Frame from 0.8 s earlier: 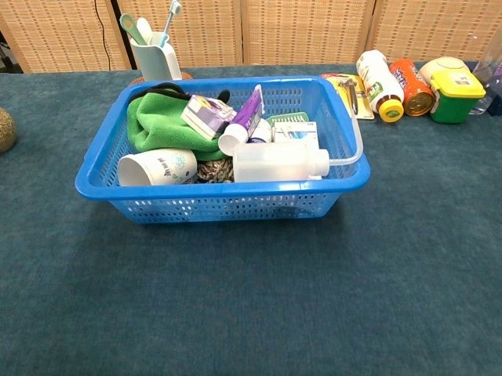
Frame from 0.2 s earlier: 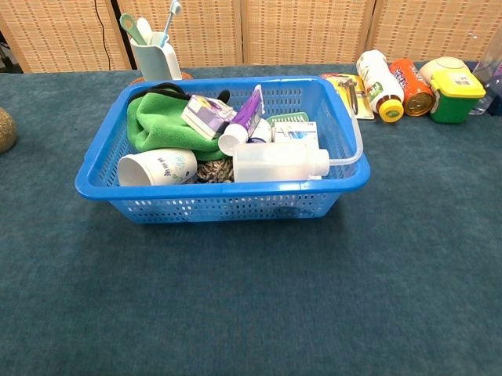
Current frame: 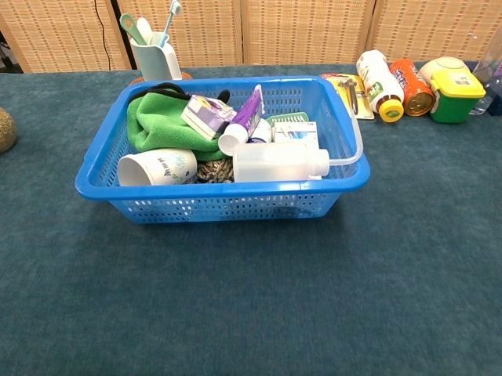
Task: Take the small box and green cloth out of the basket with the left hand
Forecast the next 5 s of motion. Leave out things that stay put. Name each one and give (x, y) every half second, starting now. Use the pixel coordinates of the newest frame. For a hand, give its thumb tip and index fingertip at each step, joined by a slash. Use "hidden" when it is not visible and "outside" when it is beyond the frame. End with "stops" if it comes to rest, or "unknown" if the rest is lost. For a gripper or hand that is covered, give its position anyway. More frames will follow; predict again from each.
small purple and white carton: (209, 117) (209, 117) (209, 117) (209, 117) (209, 117) (209, 117) (209, 117) (210, 117) (203, 99) (153, 59) (75, 65)
left robot hand: outside outside outside (176, 100)/(215, 9) (184, 123)/(227, 39) (178, 132)/(225, 60) (181, 132)/(231, 66) (188, 130)/(233, 78) (185, 108)/(208, 82) (136, 65)/(152, 33) (60, 70)/(72, 41)

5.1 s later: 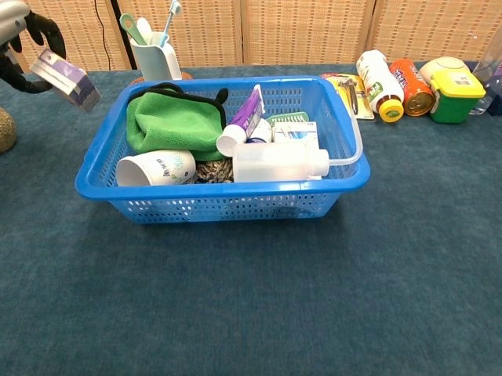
small purple and white carton: (66, 80) (54, 126) (59, 133) (60, 132) (60, 132) (60, 132) (60, 132) (60, 132) hidden (60, 132) (60, 132)
green cloth with black trim: (176, 122) (176, 122) (176, 122) (176, 122) (179, 125) (171, 125) (138, 81) (45, 67) (15, 100) (8, 144) (0, 165)
purple toothpaste tube with white cap: (243, 123) (243, 123) (243, 124) (242, 124) (242, 124) (240, 124) (220, 139) (217, 144) stops
left robot hand: (52, 85)/(63, 57) (49, 98)/(75, 13) (113, 114)/(152, 21) (141, 140)/(192, 64) (145, 148)/(191, 110) (146, 132)/(180, 108) (97, 45)/(135, 14) outside outside outside outside

